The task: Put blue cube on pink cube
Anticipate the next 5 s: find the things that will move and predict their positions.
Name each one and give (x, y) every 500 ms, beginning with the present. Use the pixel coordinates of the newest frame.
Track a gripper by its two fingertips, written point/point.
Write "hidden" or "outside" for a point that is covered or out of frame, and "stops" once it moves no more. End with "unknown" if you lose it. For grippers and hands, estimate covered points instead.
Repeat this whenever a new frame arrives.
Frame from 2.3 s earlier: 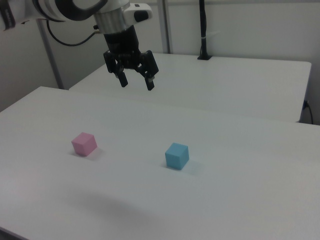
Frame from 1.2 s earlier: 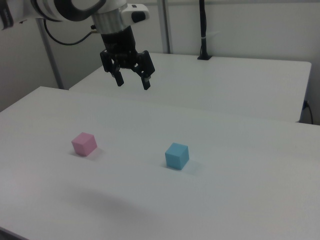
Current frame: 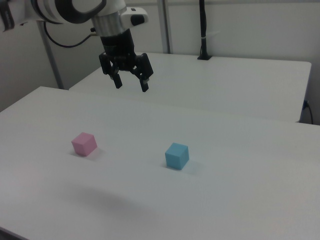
gripper: (146, 91)/(122, 88) (145, 93)/(121, 90) (146, 94)/(122, 91) (146, 94)/(122, 91) (153, 99)/(130, 96) (164, 111)/(141, 107) (176, 129)/(155, 125) (178, 139)/(158, 135) (182, 145)/(162, 141) (186, 151)/(167, 147) (190, 153)/(170, 149)

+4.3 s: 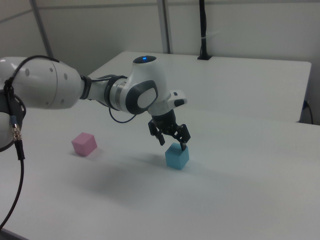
blue cube: (177, 156) (178, 156) (178, 156) (176, 154) (158, 138) (122, 121) (94, 114) (84, 118) (82, 124) (81, 130) (79, 133)
gripper: (184, 149)/(165, 145) (190, 152)/(170, 148) (189, 158)/(170, 154) (185, 157)/(174, 154) (163, 139)/(151, 135) (127, 120)/(117, 116) (99, 117)/(89, 113) (83, 122)/(73, 118) (84, 131)/(74, 128) (83, 134)/(74, 132) (85, 135)/(76, 132)

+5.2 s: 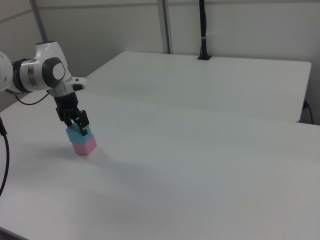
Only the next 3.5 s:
gripper: (86, 135)/(74, 131) (88, 134)/(74, 130) (98, 115)/(84, 113) (112, 93)/(94, 90) (124, 91)/(103, 89) (134, 89)/(113, 86) (138, 88)/(117, 85) (139, 88)/(118, 85)

